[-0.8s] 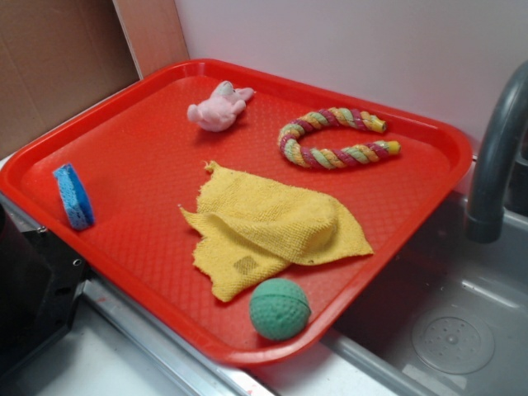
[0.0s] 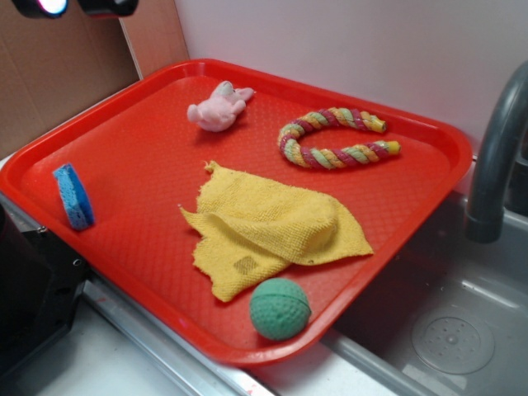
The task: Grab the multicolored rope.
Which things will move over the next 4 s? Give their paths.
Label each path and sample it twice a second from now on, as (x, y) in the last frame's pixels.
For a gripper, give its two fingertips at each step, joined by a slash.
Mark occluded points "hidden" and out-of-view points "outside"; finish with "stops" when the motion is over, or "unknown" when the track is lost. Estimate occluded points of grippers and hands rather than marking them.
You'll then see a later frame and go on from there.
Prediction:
multicolored rope: (332, 139) (332, 139) (332, 139) (332, 139) (332, 139) (318, 146) (281, 120) (208, 46) (153, 7)
robot's right gripper: (66, 17)/(121, 13) (68, 16)/(124, 13) (154, 44)/(218, 33) (219, 87)/(281, 74) (254, 133)/(314, 136) (259, 149)/(297, 153) (242, 112)/(265, 115) outside/(187, 2) outside

